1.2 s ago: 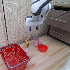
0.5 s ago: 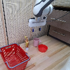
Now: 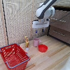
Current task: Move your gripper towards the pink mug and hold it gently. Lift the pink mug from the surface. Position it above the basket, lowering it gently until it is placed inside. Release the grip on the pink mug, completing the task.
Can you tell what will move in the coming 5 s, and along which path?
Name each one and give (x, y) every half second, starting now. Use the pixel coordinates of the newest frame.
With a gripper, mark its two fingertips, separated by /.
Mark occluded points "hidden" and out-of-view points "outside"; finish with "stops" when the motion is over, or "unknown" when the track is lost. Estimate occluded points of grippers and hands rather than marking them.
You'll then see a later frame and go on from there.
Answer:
pink mug: (37, 42) (37, 42) (37, 42) (37, 42) (37, 42) (37, 40) (37, 36) (37, 29) (35, 24) (29, 23) (23, 25)
gripper: (43, 32)/(38, 32) (44, 35)/(38, 36) (43, 39)/(38, 40) (43, 41)/(38, 42) (41, 42)/(39, 43) (40, 41)/(40, 41) (40, 36)/(40, 36) (40, 29)/(40, 29) (39, 23)/(38, 23) (33, 22)/(32, 22) (26, 24)/(25, 24)

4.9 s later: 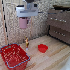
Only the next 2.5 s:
pink mug: (24, 23) (19, 33) (14, 43) (12, 52) (13, 55) (14, 58)
gripper: (27, 23)/(27, 23) (20, 29)/(20, 29) (15, 40)/(15, 40) (16, 50)/(15, 50) (17, 54)/(17, 54) (17, 56)/(17, 56)

